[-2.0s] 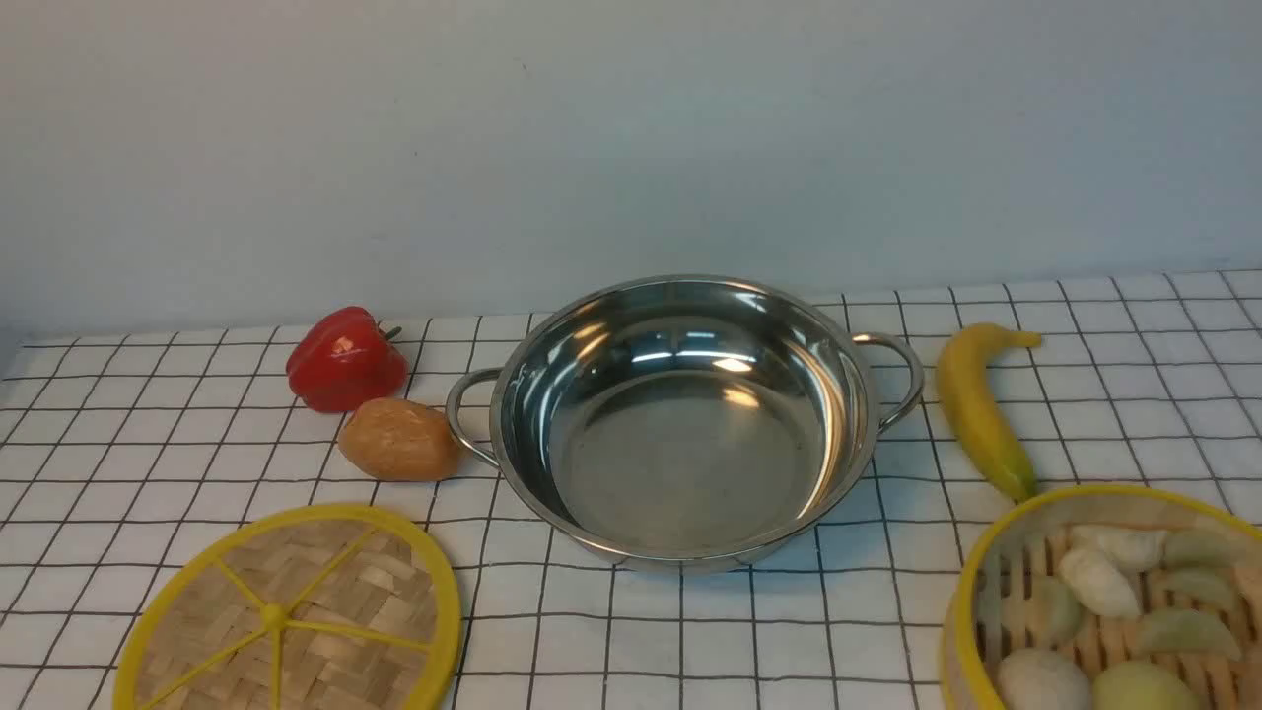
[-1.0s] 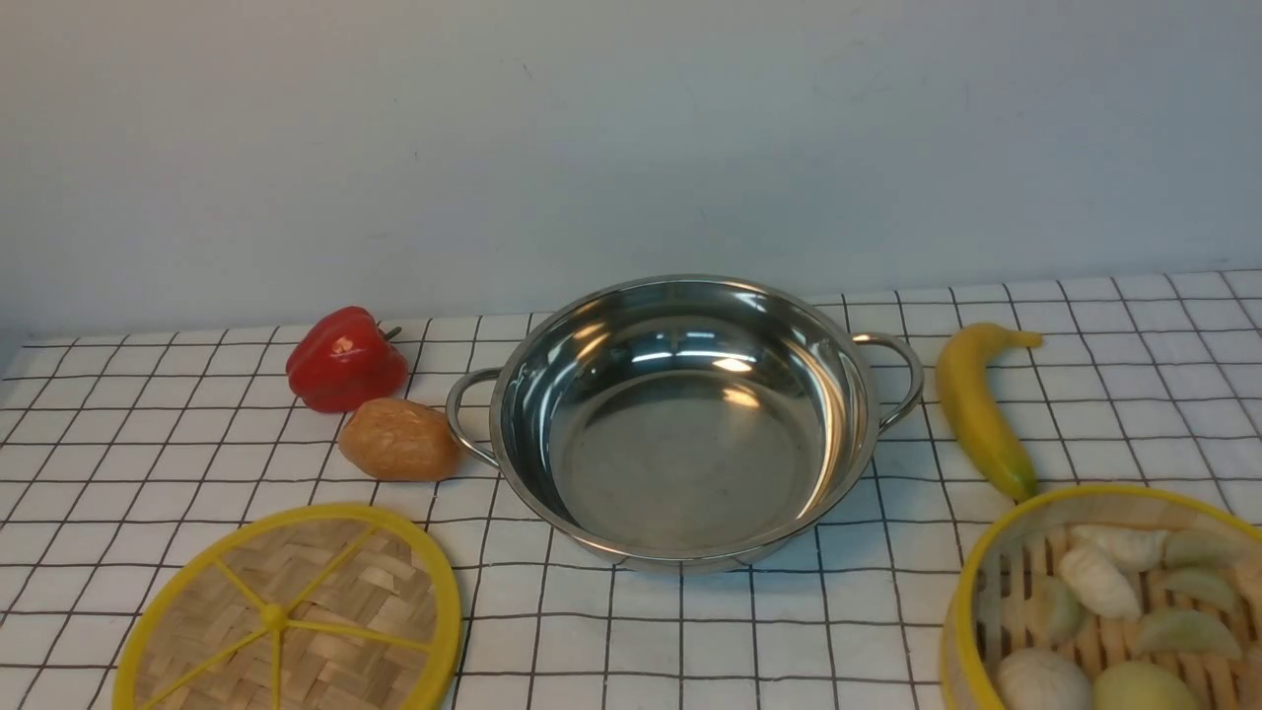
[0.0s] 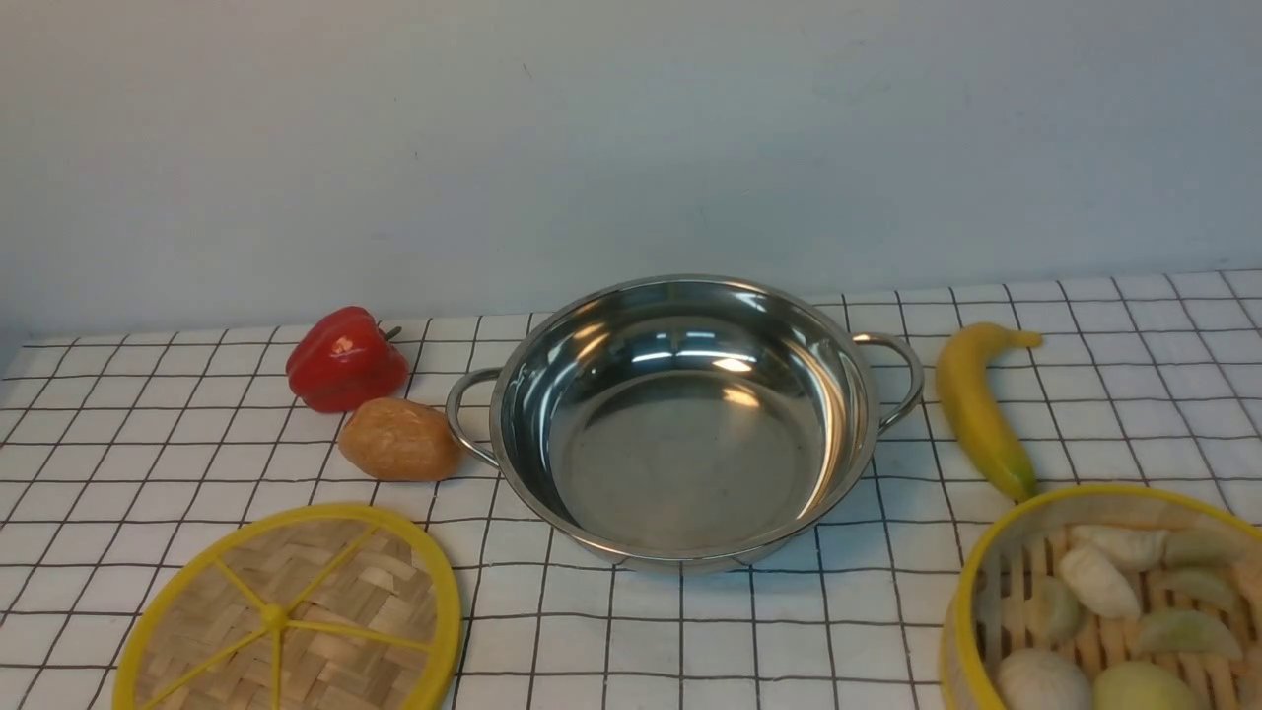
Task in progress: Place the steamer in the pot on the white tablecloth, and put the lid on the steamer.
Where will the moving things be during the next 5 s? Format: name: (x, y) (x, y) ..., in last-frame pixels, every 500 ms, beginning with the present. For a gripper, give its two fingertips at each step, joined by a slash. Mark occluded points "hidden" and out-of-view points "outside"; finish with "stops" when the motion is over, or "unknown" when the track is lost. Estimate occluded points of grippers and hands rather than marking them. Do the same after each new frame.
robot's left gripper: outside outside outside (54, 695)/(100, 686) outside/(30, 634) outside/(15, 620) (18, 549)/(75, 548) (20, 589)/(78, 596) outside/(51, 569) outside/(54, 545) outside/(52, 538)

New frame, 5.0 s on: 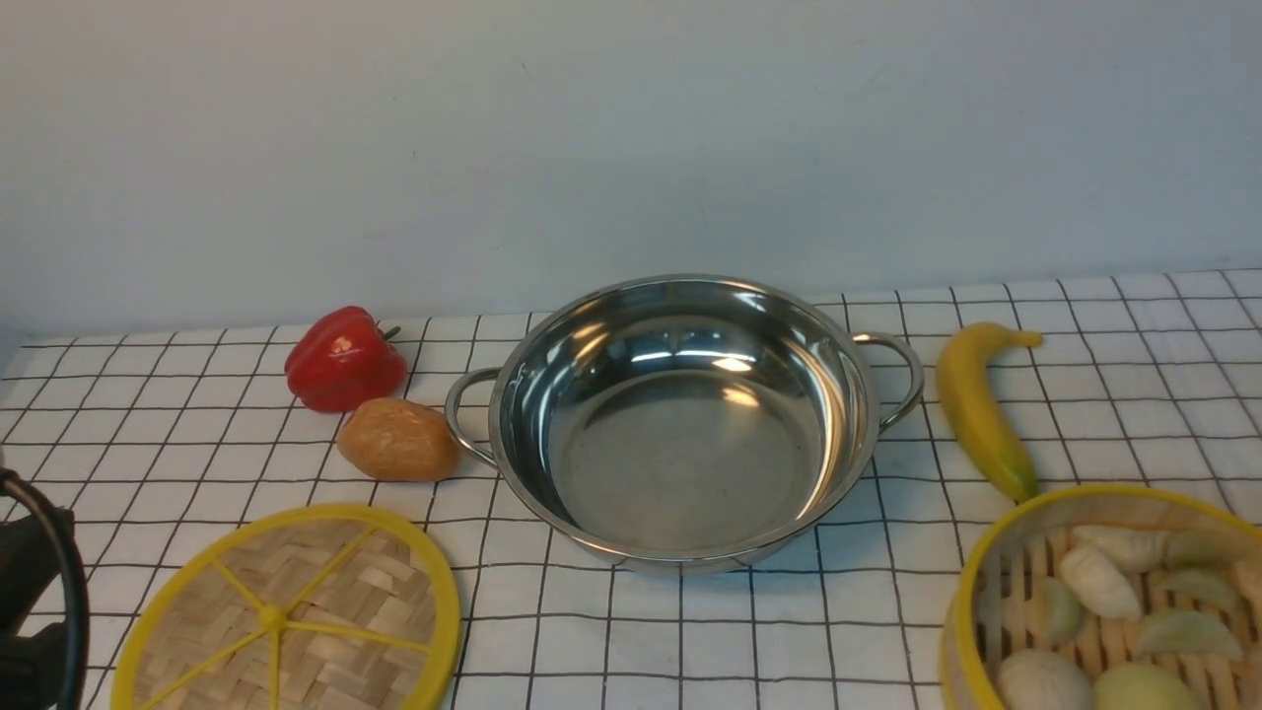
yellow-rimmed bamboo steamer with dumplings: (1144, 639) (1150, 636) (1156, 633) (1100, 563) (951, 391) (735, 272) (686, 312) (670, 291) (698, 357) (711, 395) (700, 410)
robot's left gripper: outside/(52, 538) outside/(53, 537) outside/(53, 537) outside/(53, 537) (21, 535)/(80, 542) (53, 592)/(109, 599) (75, 592)/(129, 598) stops
robot's right gripper: outside outside outside outside (1163, 353)/(1174, 350) (859, 233)/(867, 231) (793, 278)/(801, 277) (793, 243)/(801, 241) (827, 320)/(835, 317) (828, 353)/(836, 351) (790, 338)/(845, 321)

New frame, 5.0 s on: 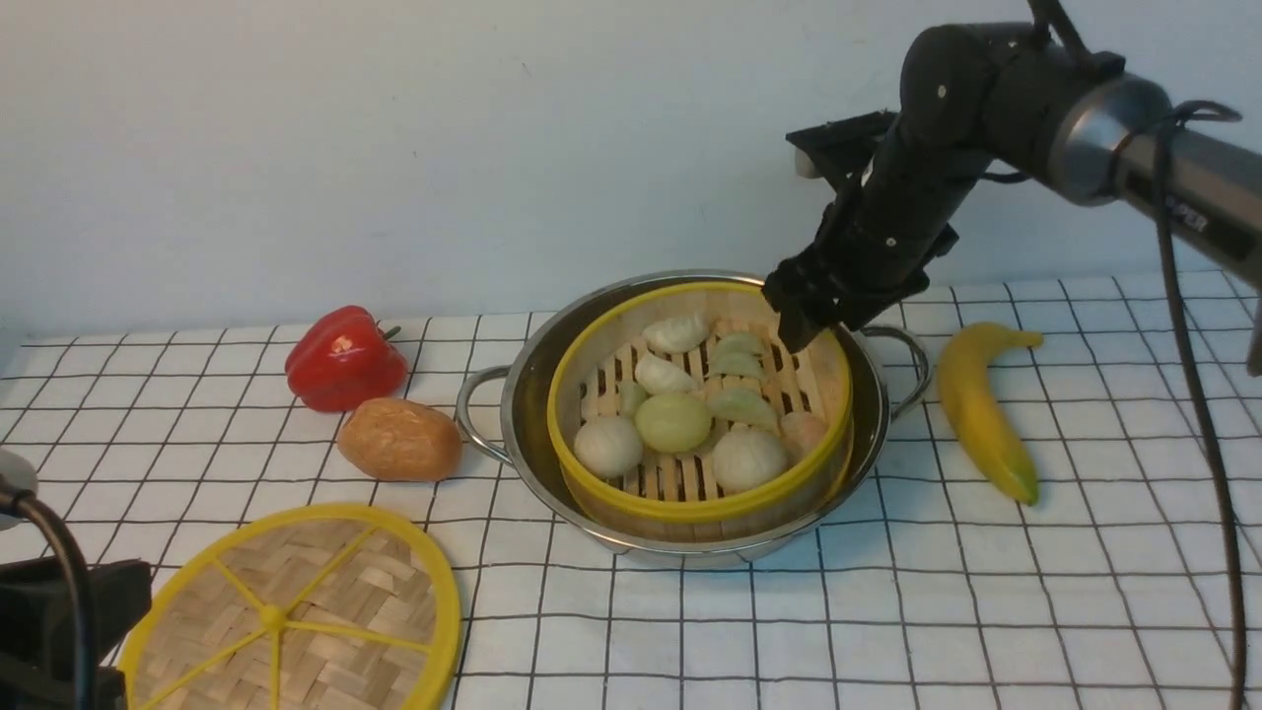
robot's left gripper: (79, 585)/(133, 591) (80, 584)/(133, 591) (80, 584)/(133, 591) (80, 584)/(133, 591) (80, 584)/(133, 591) (80, 584)/(133, 591) (80, 584)/(134, 591) (80, 584)/(134, 591) (80, 584)/(134, 591) (80, 584)/(134, 591) (109, 399)/(152, 389)
robot's right gripper: (790, 338)/(845, 321) outside outside outside outside outside outside outside outside stops

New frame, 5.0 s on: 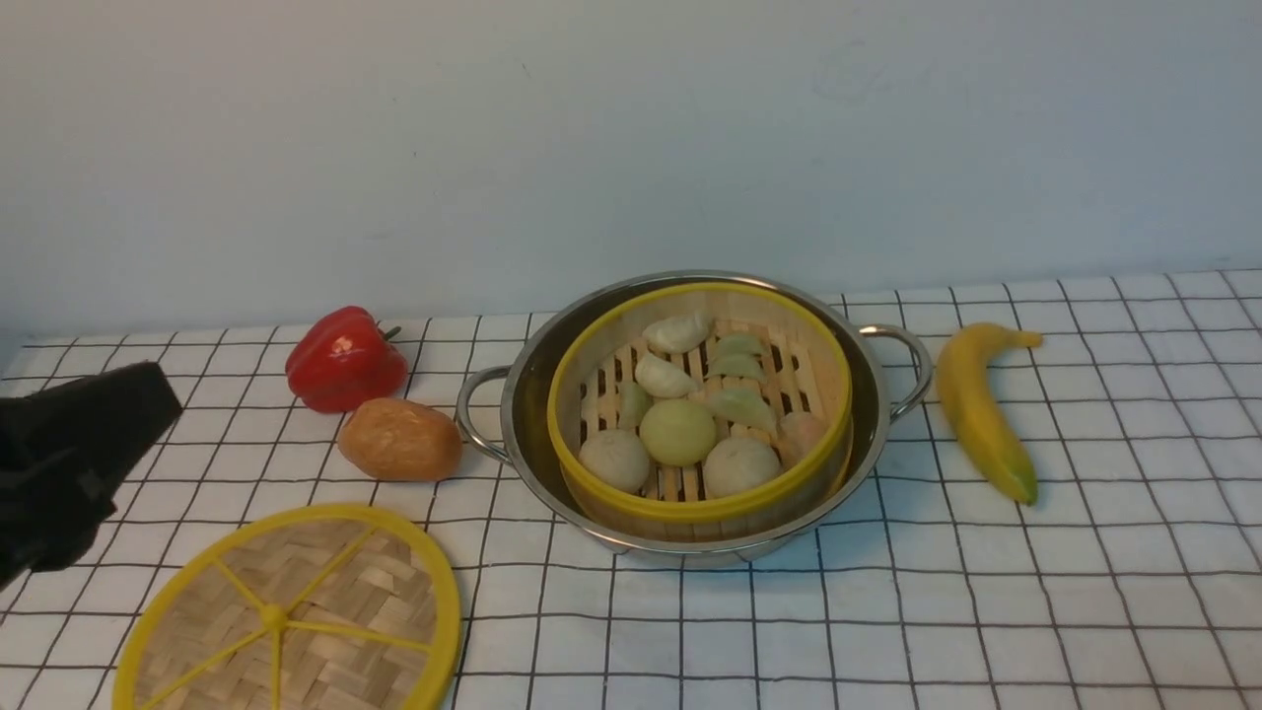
yellow-rimmed woven lid: (288, 635) (288, 635) (288, 635) (288, 635) (282, 590) (376, 437) (548, 308) (588, 310) (627, 311) (663, 361) (683, 365)
robot's left gripper: (109, 399)/(152, 389) (111, 468)/(171, 479) (196, 561)/(250, 566) (246, 626)/(295, 629) (268, 630)/(285, 631) (280, 432)/(298, 434) (610, 245)/(625, 252) (653, 293)/(666, 301) (600, 277)/(615, 287) (629, 360)/(642, 370) (654, 332)/(666, 341)

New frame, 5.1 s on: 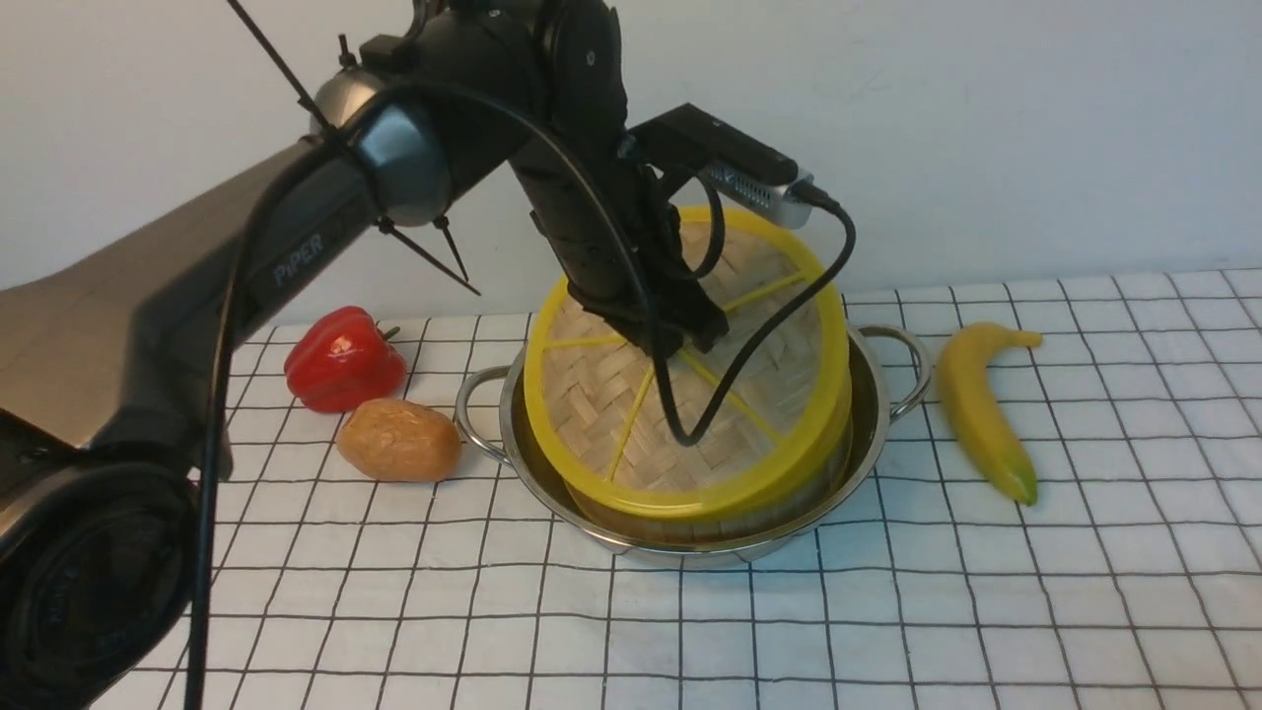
yellow-rimmed woven lid: (686, 363) (689, 362) (698, 325) (714, 294) (699, 356) (689, 386) stops
robot's left gripper: (652, 337)/(665, 346) (657, 342)/(669, 352) (672, 291)/(684, 301) (676, 263)/(690, 272) (668, 312)/(681, 321) (660, 350)/(672, 360) (676, 345)/(686, 355) (691, 314)/(713, 337) (666, 325)/(696, 356) (592, 43)/(635, 54) outside

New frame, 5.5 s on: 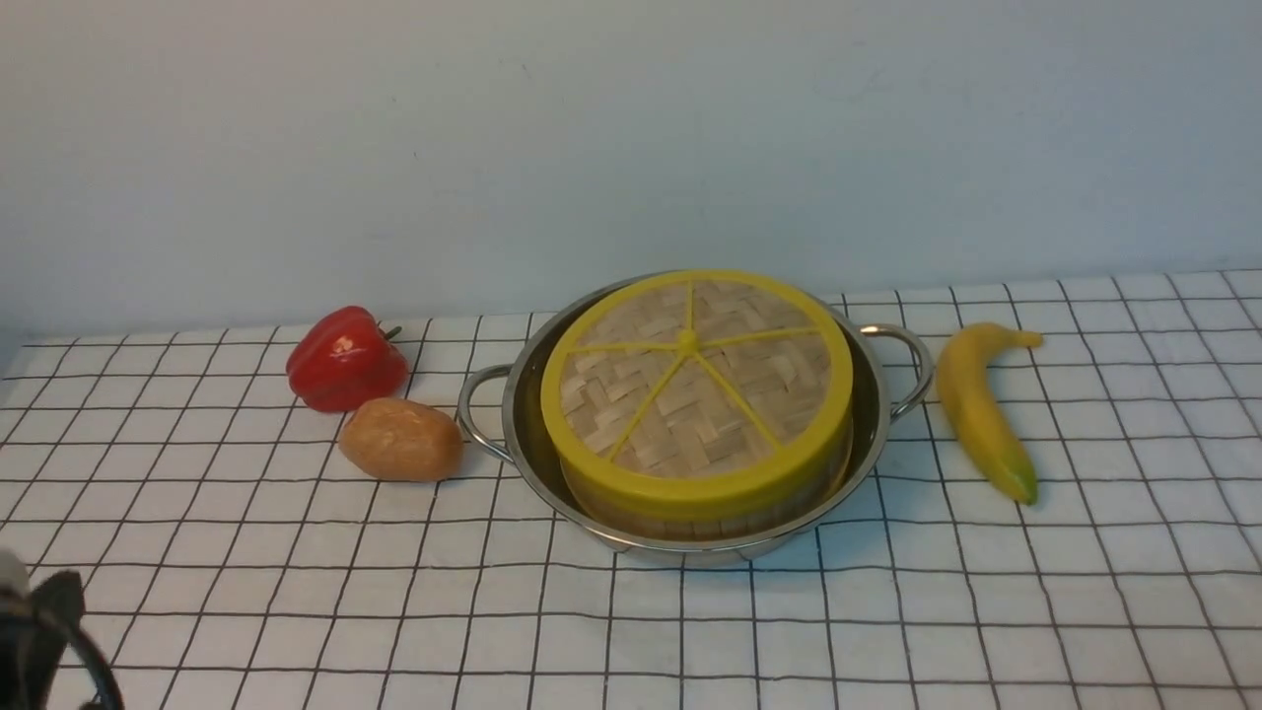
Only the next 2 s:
robot's left gripper: (5, 571)/(64, 573) outside outside stops

